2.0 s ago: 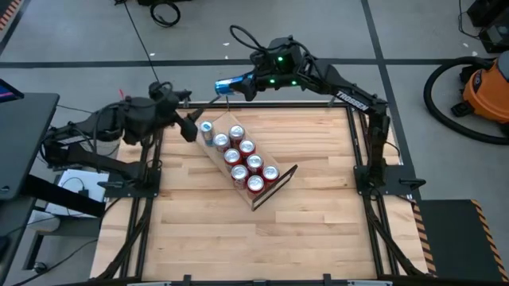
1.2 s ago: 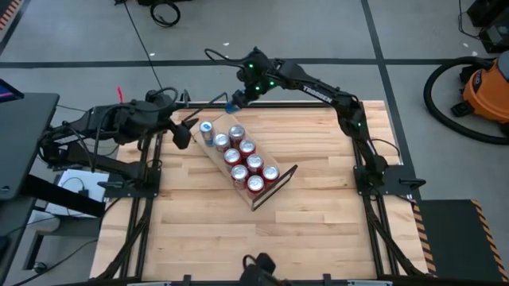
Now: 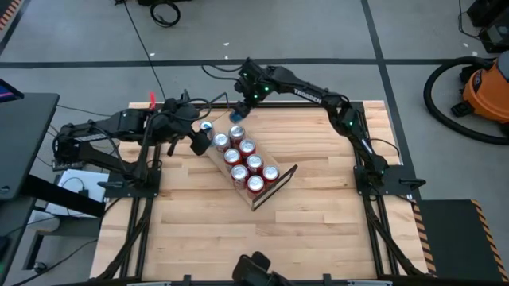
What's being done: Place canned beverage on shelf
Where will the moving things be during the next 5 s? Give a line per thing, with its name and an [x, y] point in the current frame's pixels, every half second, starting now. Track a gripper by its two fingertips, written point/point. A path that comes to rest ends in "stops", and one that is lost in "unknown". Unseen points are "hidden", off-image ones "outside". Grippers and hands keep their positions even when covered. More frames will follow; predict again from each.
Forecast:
blue and silver energy drink can: [239, 114] [234, 115] [234, 117] [234, 116] [238, 107] [244, 102] [250, 102] [253, 102] [253, 101] [254, 96] [254, 91]
robot's left gripper: [199, 114]/[211, 128] [198, 113]/[210, 128] [198, 113]/[210, 128] [198, 113]/[210, 128] [203, 110]/[213, 126] [227, 104]/[236, 120] [241, 96]/[252, 116] [242, 97]/[251, 114] [243, 101]/[250, 112] [242, 99]/[250, 110] [240, 91]/[249, 101]
robot's right gripper: [236, 114]/[242, 107] [231, 117]/[238, 111] [230, 116]/[237, 110] [229, 122]/[236, 116] [236, 105]/[243, 99] [243, 97]/[248, 91] [249, 101]/[253, 95] [248, 100]/[253, 94] [244, 97]/[249, 89] [256, 75]/[263, 66] [267, 84]/[274, 72]

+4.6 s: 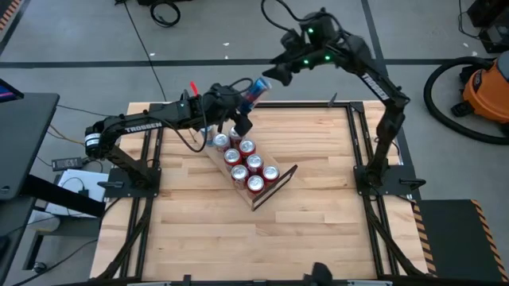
blue and silver energy drink can: [254, 95] [254, 90] [254, 86] [254, 84] [254, 84] [254, 86] [251, 90] [238, 102] [228, 107] [227, 113] [226, 117]
robot's left gripper: [241, 98]/[250, 109] [240, 90]/[250, 100] [242, 89]/[252, 99] [242, 88]/[252, 98] [242, 88]/[252, 98] [242, 88]/[253, 99] [225, 87]/[239, 103] [212, 86]/[227, 100] [211, 92]/[224, 107] stops
robot's right gripper: [262, 75]/[269, 64] [265, 84]/[272, 73] [255, 89]/[261, 79] [250, 77]/[256, 67] [251, 75]/[256, 67] [251, 76]/[255, 68] [250, 79]/[255, 72] [231, 96]/[236, 87] [220, 101]/[226, 92] [218, 110]/[225, 102] [217, 114]/[224, 105]

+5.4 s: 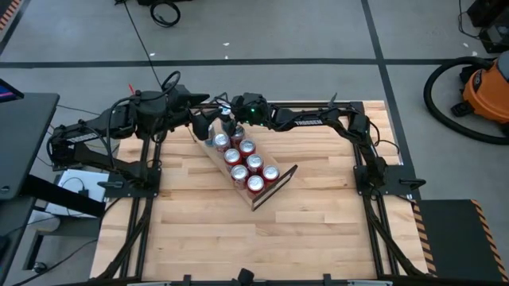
robot's left gripper: [210, 95]/[223, 109] [210, 95]/[223, 109] [210, 95]/[223, 109] [210, 96]/[222, 109] [205, 95]/[217, 111] [199, 105]/[208, 117] [182, 109]/[189, 119] [180, 120]/[186, 127] [177, 125]/[181, 130] [185, 134]/[189, 136] [192, 142]/[195, 143]
robot's right gripper: [218, 115]/[224, 106] [217, 118]/[224, 108] [217, 119]/[223, 109] [218, 118]/[224, 108] [223, 101]/[230, 91] [248, 91]/[255, 81] [280, 95]/[286, 87] [305, 106]/[309, 102] [318, 113]/[320, 111] [325, 120]/[324, 118] [323, 121]/[323, 120]

